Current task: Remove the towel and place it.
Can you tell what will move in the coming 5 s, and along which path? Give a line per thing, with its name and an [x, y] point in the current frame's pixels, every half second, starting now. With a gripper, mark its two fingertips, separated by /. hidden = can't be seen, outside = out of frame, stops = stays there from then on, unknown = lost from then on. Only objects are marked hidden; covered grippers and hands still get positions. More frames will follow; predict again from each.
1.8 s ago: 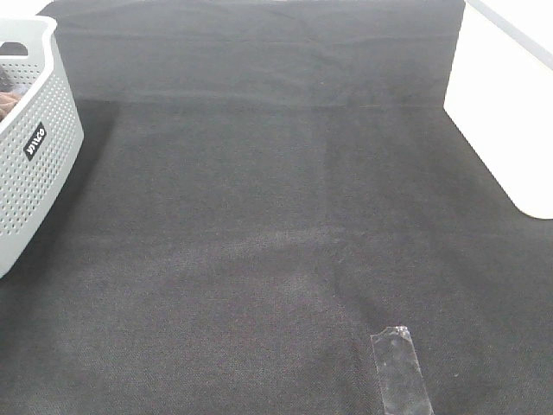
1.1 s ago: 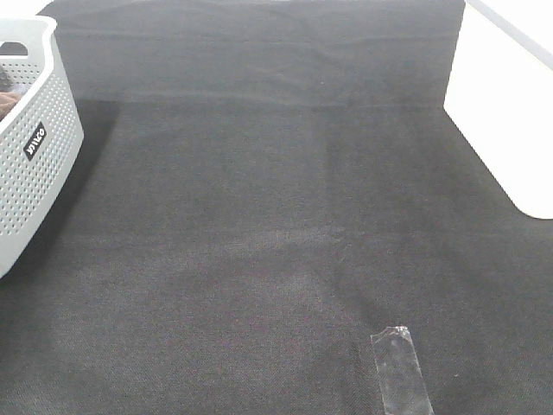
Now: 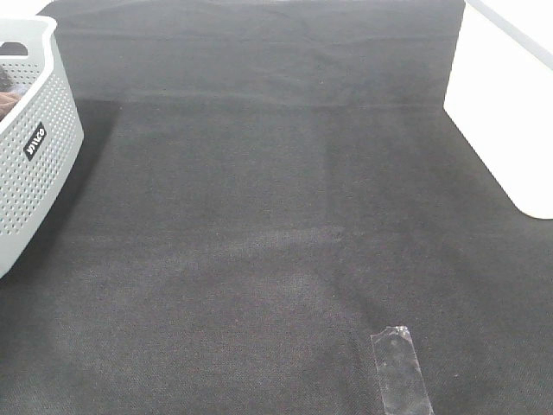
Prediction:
brown towel: [7, 104] [7, 104] [7, 102] [15, 63] [55, 64] [91, 74] [120, 82] [150, 89] [162, 86] [166, 87] [168, 89]
right gripper: outside outside outside [514, 186]/[518, 156] [454, 103]/[473, 105] [387, 79]/[413, 84] [325, 106]/[350, 92] [264, 133]/[287, 100] [239, 127]/[262, 91] [228, 127]/[244, 104] [219, 133]/[225, 126]

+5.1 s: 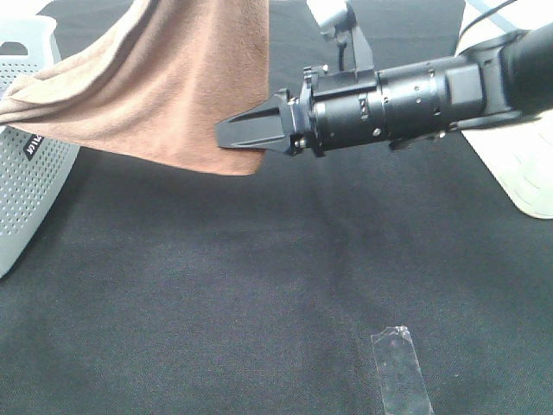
brown towel: [168, 90] [217, 69] [303, 97] [308, 88] [282, 75] [268, 68] [269, 62] [275, 61] [278, 65] [282, 69] [276, 67]
right gripper: [216, 135]/[219, 131] [313, 63]/[317, 59] outside outside outside outside outside outside outside outside outside

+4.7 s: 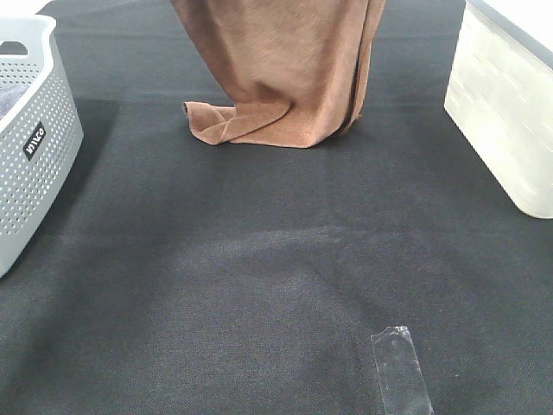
brown towel: [283, 71] [273, 66] [261, 79] [262, 111] [264, 189] [272, 243] [280, 280] [285, 294] [289, 296] [286, 295] [283, 294]
left gripper: outside outside [41, 17]/[48, 12] [20, 72]/[27, 63] [5, 196]/[11, 187] [21, 292]/[30, 282] [48, 372]/[59, 361] [69, 408]/[79, 398] outside outside outside
right gripper: outside outside [461, 3]/[467, 9] [478, 63]/[486, 74] [512, 179]/[519, 194] [499, 291]/[507, 307] [491, 365]/[500, 380] [496, 377]/[505, 391] outside outside outside

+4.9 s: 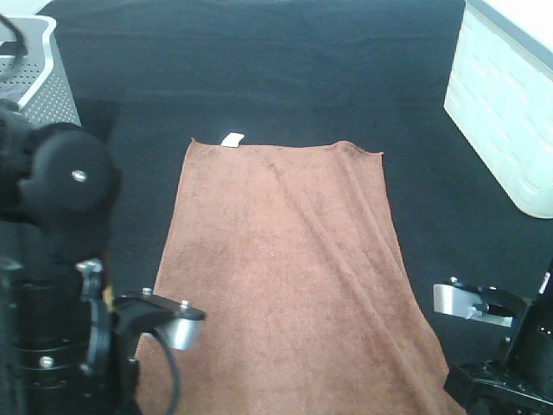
left gripper: outside outside outside [176, 351]/[218, 354] [94, 160]/[166, 173] [108, 136]/[170, 138] [132, 143]/[186, 140] [156, 156]/[205, 151] [172, 160]/[217, 154] [185, 160]/[229, 155] [199, 161]/[236, 157]
right gripper: outside outside outside [442, 344]/[515, 347] [445, 162]/[530, 168] [395, 129]/[463, 140] [365, 135]/[422, 146] [359, 150]/[410, 160] [355, 154]/[400, 161] [351, 156]/[389, 159] [349, 158]/[379, 158]

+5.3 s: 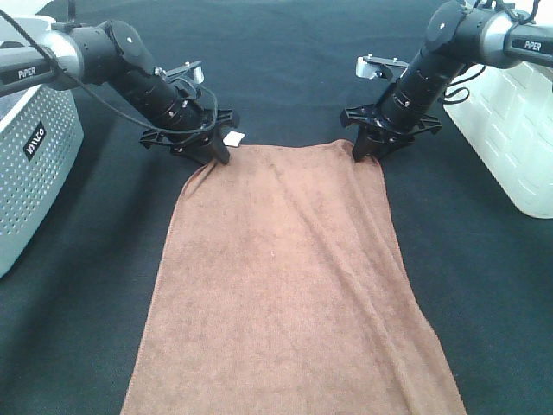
brown towel: [284, 295] [285, 295] [286, 294] [289, 282] [290, 272] [290, 261] [289, 259] [289, 267] [289, 272] [289, 275] [289, 278]
left gripper: [210, 163]/[226, 163] [215, 167]/[220, 167] [212, 163]/[216, 163] [209, 143]/[214, 141] [207, 120]/[212, 118] [203, 90]/[209, 88] [202, 88]/[208, 86] [205, 108]/[211, 105] [205, 115]/[213, 111] [203, 115]/[214, 111] [199, 114]/[211, 108]
right gripper: [358, 160]/[372, 158] [368, 160]/[373, 159] [372, 156]/[377, 155] [375, 122]/[380, 120] [378, 101]/[382, 99] [380, 82]/[385, 81] [378, 78]/[384, 77] [374, 97]/[379, 96] [370, 103]/[376, 102] [366, 102]/[374, 103] [364, 102]/[372, 103]

